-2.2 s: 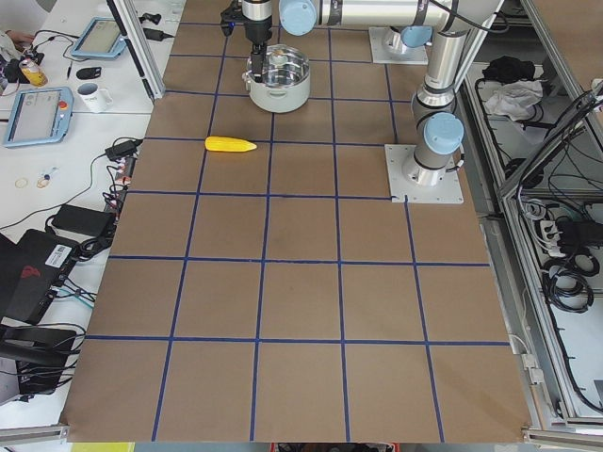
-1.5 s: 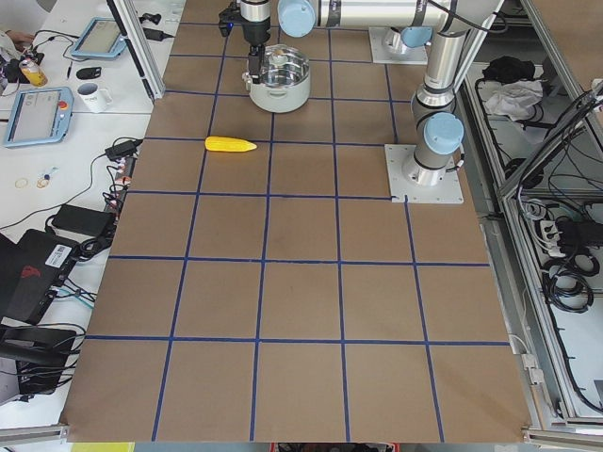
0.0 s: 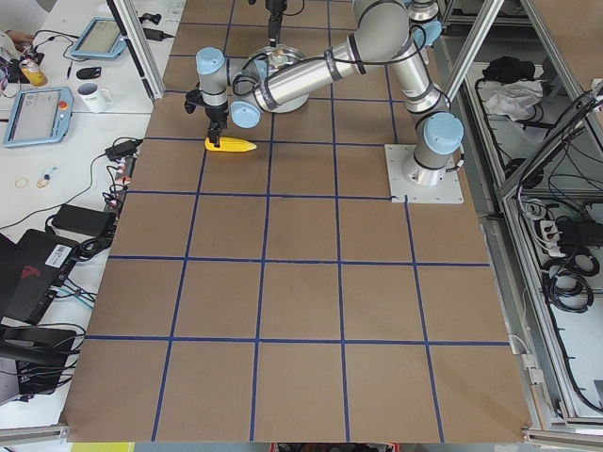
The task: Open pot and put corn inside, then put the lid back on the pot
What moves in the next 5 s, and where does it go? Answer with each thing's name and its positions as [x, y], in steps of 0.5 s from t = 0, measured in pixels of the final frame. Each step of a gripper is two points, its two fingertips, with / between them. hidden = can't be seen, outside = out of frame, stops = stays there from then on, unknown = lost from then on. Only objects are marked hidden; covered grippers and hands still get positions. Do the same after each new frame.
yellow corn cob: [230, 145] [230, 145] [230, 144] [229, 142] [233, 131] [237, 120] [246, 103] [255, 86] [263, 76] [272, 69] [280, 63]
robot's left gripper: [219, 148]/[225, 131] [221, 152]/[226, 134] [219, 153]/[224, 138] [220, 149]/[222, 141] [223, 142]/[225, 133] [228, 125]/[229, 118] [238, 106]/[238, 100] [243, 96]/[244, 90] [255, 76]/[255, 70] [268, 62]/[268, 56] [271, 69]/[271, 63]
robot's right gripper: [274, 51]/[278, 39] [276, 61]/[281, 48] [277, 62]/[281, 51] [276, 62]/[279, 53] [276, 62]/[279, 54] [276, 62]/[279, 55] [272, 56]/[275, 50] [263, 37]/[266, 30] [263, 4]/outside outside outside

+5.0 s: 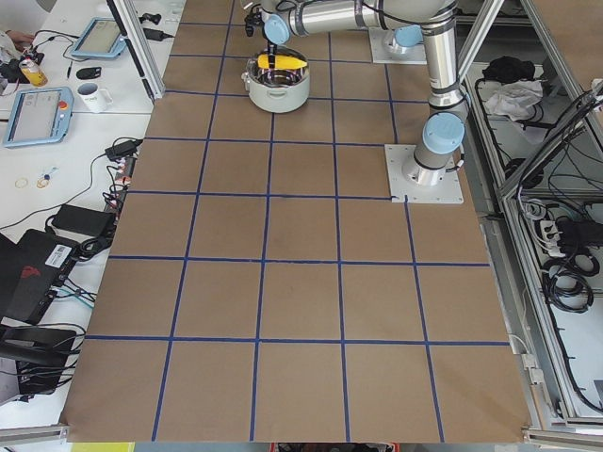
yellow corn cob: [281, 62] [279, 68] [277, 74] stops
glass pot lid: hidden hidden hidden hidden [272, 48] [275, 53] [278, 59] stops
robot's left gripper: [271, 69]/[271, 64] [272, 74]/[272, 64] [273, 70]/[274, 55] [263, 73]/[264, 57] [261, 79]/[260, 61] [264, 80]/[263, 62] [267, 81]/[266, 63] stops
robot's right gripper: outside outside outside [270, 8]/[271, 2] [269, 38]/[271, 31] [273, 52]/[274, 46] [275, 57]/[276, 50] stops

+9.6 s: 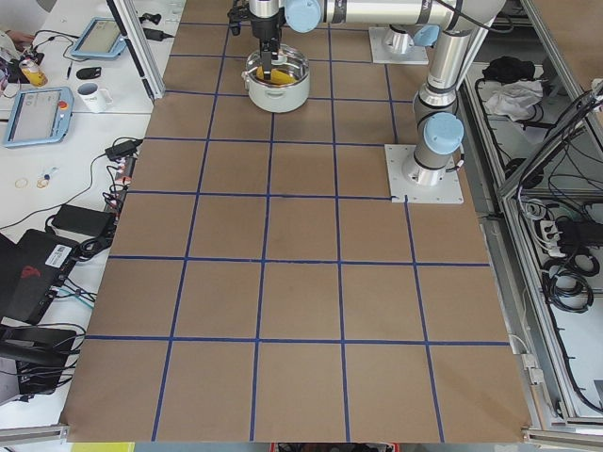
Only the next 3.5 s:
robot's right gripper: [276, 62]/[278, 55] [276, 62]/[277, 55] [276, 63]/[278, 56] [276, 62]/[279, 50] [274, 39]/[276, 26] [275, 19]/[277, 6] outside outside

